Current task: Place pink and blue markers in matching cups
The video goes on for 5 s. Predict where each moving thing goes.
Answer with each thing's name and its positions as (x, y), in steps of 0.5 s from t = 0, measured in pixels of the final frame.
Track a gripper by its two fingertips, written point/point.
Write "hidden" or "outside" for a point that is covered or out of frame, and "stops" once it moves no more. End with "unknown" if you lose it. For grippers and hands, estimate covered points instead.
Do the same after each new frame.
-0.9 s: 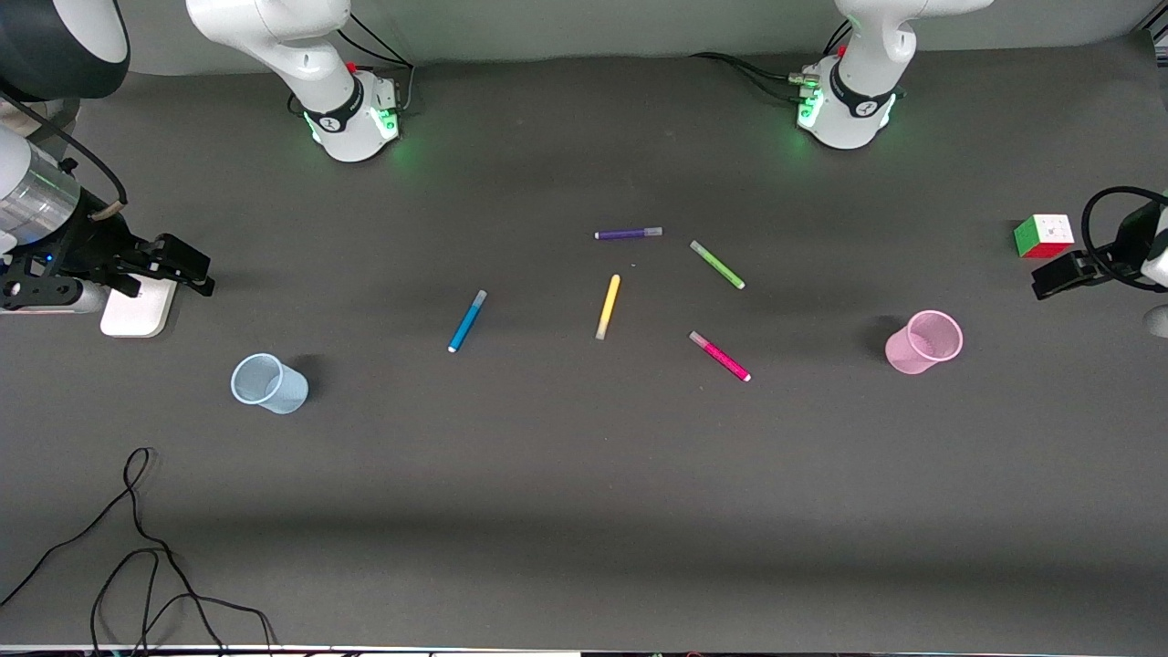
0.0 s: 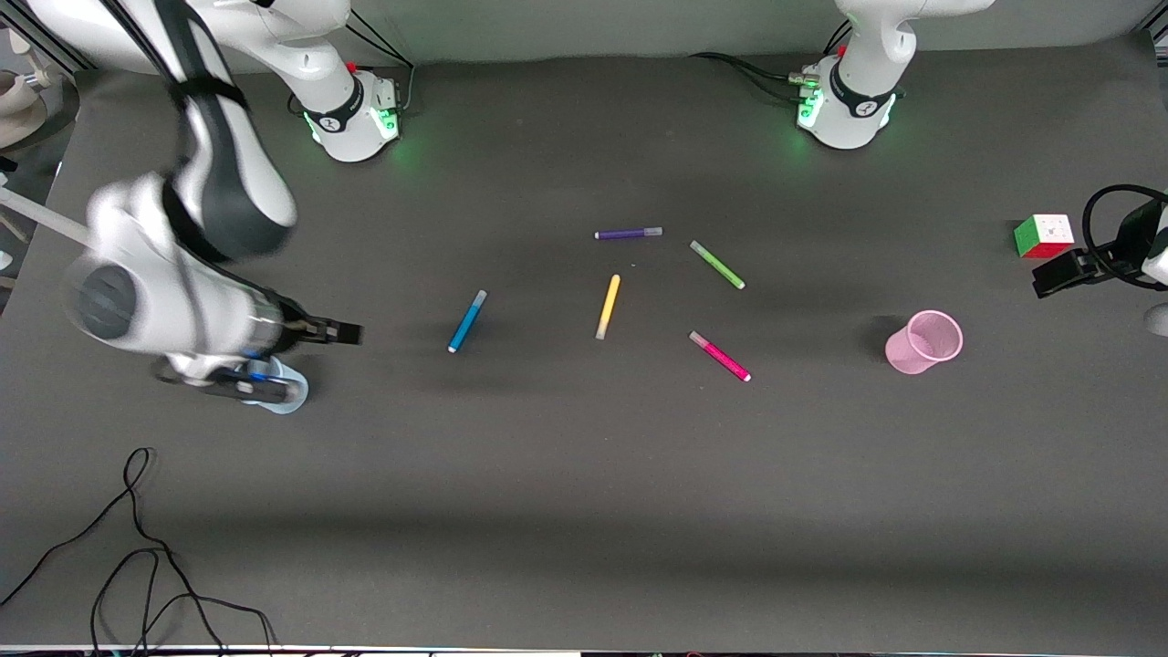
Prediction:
blue marker: (467, 321) (467, 321) (467, 321) (464, 322) (462, 323) (316, 328) (220, 356) (230, 384) (262, 388) stops
pink marker: (721, 356) (721, 356) (721, 356) (721, 356) (721, 356) (710, 359) (707, 358) (708, 358) hidden (788, 358) (892, 344)
robot's left gripper: (1041, 291)/(1120, 276) (1025, 292)/(1102, 280) (863, 328)/(929, 315) (707, 360)/(752, 336) (692, 364)/(721, 337) (697, 355)/(702, 349) (701, 346)/(702, 345) (689, 352)/(705, 332) (685, 350)/(695, 339) (732, 345)/(737, 338) (916, 326)/(920, 317)
robot's right gripper: (306, 328)/(358, 335) (393, 326)/(434, 345) (425, 322)/(460, 341) (444, 333)/(460, 342) (443, 340)/(450, 344) (289, 346)/(299, 349) (178, 367)/(189, 368) (208, 395)/(219, 396) (213, 393)/(241, 395) (155, 346)/(213, 352) (109, 263)/(175, 266)

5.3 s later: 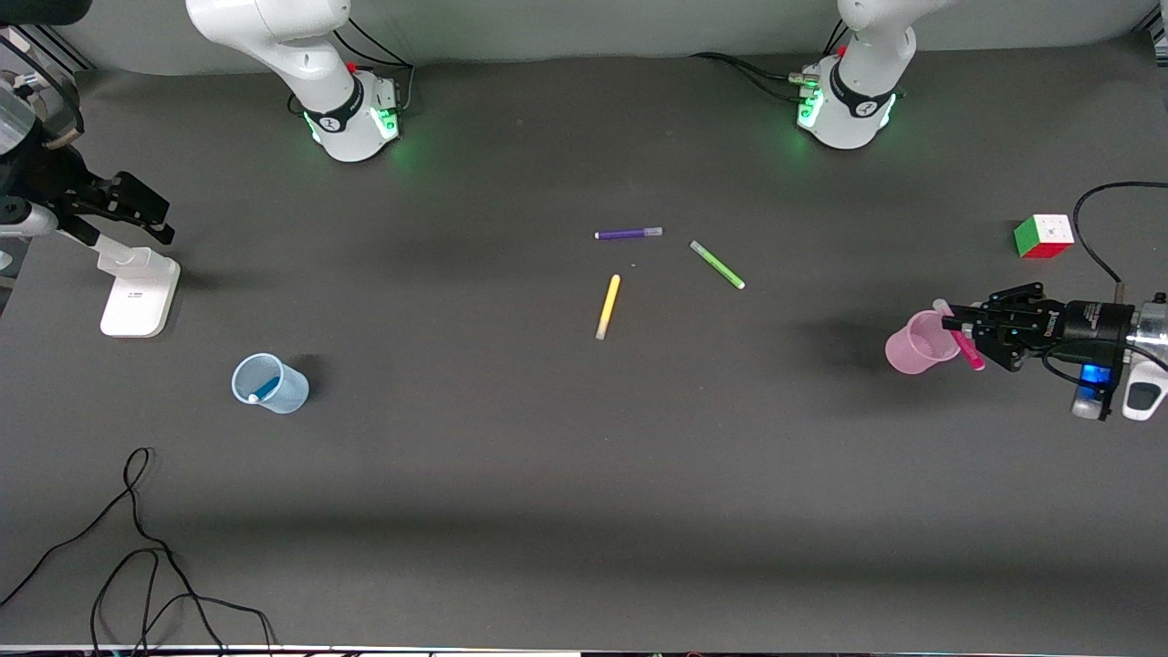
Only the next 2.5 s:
pink marker: (958, 336) (955, 309) (938, 312) (931, 321) (926, 330) (922, 338)
robot's left gripper: (943, 321)/(947, 313) (945, 296)/(947, 289) (932, 298)/(933, 291) (925, 308)/(926, 296) (958, 322)/(979, 293) (996, 289)/(1052, 267)
robot's right gripper: (99, 240)/(168, 239) (96, 244)/(164, 239) (68, 235)/(133, 235) (58, 232)/(121, 233) (60, 231)/(123, 231) (52, 218)/(115, 220)

